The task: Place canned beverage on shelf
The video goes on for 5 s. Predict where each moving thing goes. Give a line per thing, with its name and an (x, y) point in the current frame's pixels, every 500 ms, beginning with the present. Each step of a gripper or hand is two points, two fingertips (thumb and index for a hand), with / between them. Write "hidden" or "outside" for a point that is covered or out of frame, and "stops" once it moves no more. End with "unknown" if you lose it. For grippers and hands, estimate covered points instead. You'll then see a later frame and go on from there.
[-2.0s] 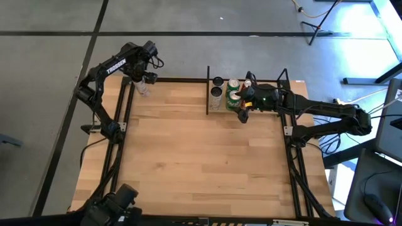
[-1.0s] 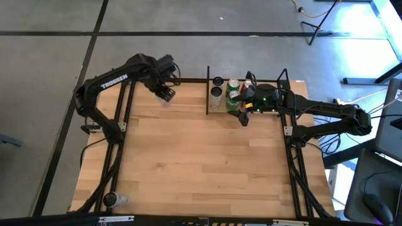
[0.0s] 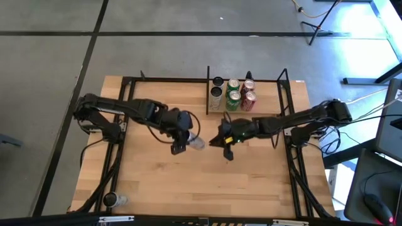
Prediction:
white and pink can with black lid: (193, 141) (195, 154) (198, 156) (198, 162) stops
robot's left gripper: (187, 131)/(188, 141) (192, 143)/(193, 153) (197, 144)/(198, 154) (197, 151)/(198, 160) (196, 151)/(198, 163) (188, 148)/(188, 162) (186, 150)/(186, 164) (190, 152)/(191, 164) stops
robot's right gripper: (210, 145)/(210, 143) (204, 159)/(204, 159) (206, 159)/(206, 158) (211, 163)/(211, 163) (207, 166)/(208, 160) (210, 167)/(212, 158) (206, 163)/(207, 154) (205, 166)/(207, 157) (204, 165)/(206, 155) (207, 168)/(207, 154) (202, 164)/(203, 151)

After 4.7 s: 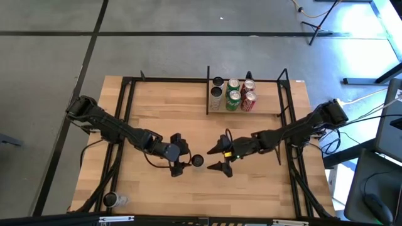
white and pink can with black lid: (197, 162) (198, 161) (199, 161) (203, 154) (221, 137) (246, 121) (269, 108) (276, 102) (270, 105) (267, 98) (264, 92)
robot's left gripper: (190, 152)/(191, 165) (191, 153)/(192, 165) (192, 153)/(193, 166) (191, 154)/(191, 167) (184, 149)/(184, 162) (184, 150)/(184, 162) (184, 150)/(185, 162) (185, 144)/(187, 157) stops
robot's right gripper: (207, 167)/(207, 154) (200, 166)/(201, 153) (195, 168)/(196, 154) (195, 160)/(197, 151) (214, 141)/(217, 133) (245, 119)/(250, 112) (267, 103)/(273, 98) (275, 98)/(282, 93) (266, 103)/(273, 99) (264, 88)/(271, 84) (261, 82)/(267, 79)

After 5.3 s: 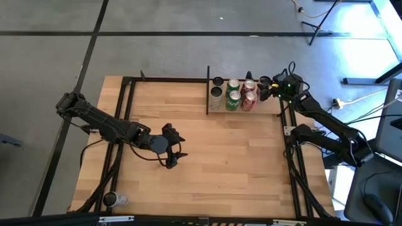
robot's left gripper: (185, 141)/(188, 154) (185, 141)/(188, 154) (189, 145)/(191, 157) (174, 155)/(175, 169) (136, 182)/(138, 196) (120, 186)/(121, 200) (117, 188)/(118, 208) (112, 190)/(111, 210) (110, 190)/(108, 211) (115, 191)/(115, 203) (145, 184)/(145, 195)
robot's right gripper: (259, 84)/(265, 81) (259, 82)/(271, 76) (264, 86)/(271, 76) (253, 118)/(253, 106) (227, 142)/(229, 127) (222, 145)/(224, 130) (222, 145)/(224, 129) (222, 145)/(224, 129) (222, 144)/(224, 129) (221, 144)/(224, 129) (229, 159)/(230, 144)

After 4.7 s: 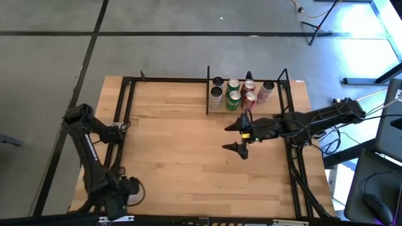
white and pink can with black lid: (126, 198) hidden hidden hidden (220, 168) (221, 166) (218, 171) (212, 171) (207, 170) (212, 164) (219, 154)
robot's left gripper: (123, 190)/(123, 201) (162, 171)/(164, 182) (204, 163)/(206, 173) (214, 168)/(216, 178) (221, 165)/(223, 176) (221, 159)/(223, 170) (222, 161)/(223, 174) (203, 170)/(205, 184) (184, 173)/(188, 186) (186, 173)/(190, 185) (198, 155)/(203, 167)
robot's right gripper: (223, 146)/(225, 131) (238, 163)/(238, 151) (253, 172)/(253, 164) (240, 175)/(240, 167) (231, 175)/(231, 171) (233, 178)/(234, 167) (232, 179)/(232, 166) (228, 178)/(227, 164) (216, 175)/(214, 163) (216, 170)/(217, 161) (227, 162)/(229, 152)

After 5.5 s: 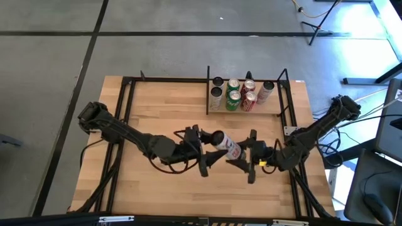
white and pink can with black lid: (226, 145) (223, 138) (215, 154) (215, 156) (227, 144) (245, 128) (263, 115) (266, 104) (264, 100) stops
hand on the left: outside outside outside outside outside outside outside outside (69, 125)/(72, 131) outside (123, 68)/(124, 73)
hand on the right: outside outside outside outside outside outside (20, 191)/(26, 185) (34, 163)/(40, 159) (36, 80)/(43, 76) (77, 38)/(80, 33) outside
robot's left gripper: (224, 138)/(227, 152) (225, 132)/(228, 143) (216, 147)/(217, 158) (219, 149)/(218, 160) (219, 148)/(219, 160) (198, 141)/(199, 157) (192, 136)/(193, 152) (194, 123)/(198, 137) (195, 119)/(199, 133) stops
robot's right gripper: (226, 157)/(228, 146) (218, 149)/(221, 138) (236, 152)/(237, 135) (211, 158)/(211, 141) (207, 151)/(209, 139) (229, 129)/(235, 120) (259, 106)/(268, 102) (260, 98)/(267, 94) (258, 92)/(265, 89) (259, 90)/(267, 86) (259, 88)/(271, 82)

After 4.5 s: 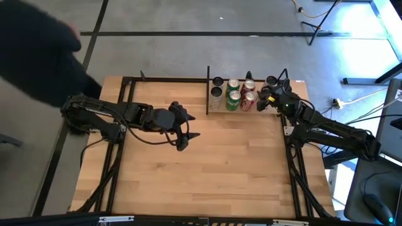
hand on the left: outside (123, 68)/(124, 73) (135, 64)/(134, 69) (148, 62)/(146, 66) (158, 57)/(155, 62) (200, 44)/(197, 49) (230, 62)/(226, 66) (281, 59)/(276, 63) (331, 45)/(325, 49) (362, 44)/(356, 47) (377, 34)/(372, 38)
hand on the right: (77, 38)/(80, 33) outside (155, 11)/(161, 16) (162, 13)/(168, 18) outside (223, 15)/(227, 17) (249, 9)/(252, 11) outside outside outside outside
robot's left gripper: (196, 119)/(200, 133) (195, 120)/(199, 134) (193, 128)/(195, 142) (180, 134)/(180, 134) (169, 121)/(169, 122) (167, 124)/(167, 124) (160, 129)/(160, 129) stops
robot's right gripper: (259, 90)/(267, 86) (259, 88)/(271, 82) (245, 105)/(246, 101) (239, 122)/(239, 121) (253, 120)/(253, 119) (252, 129)/(252, 128) stops

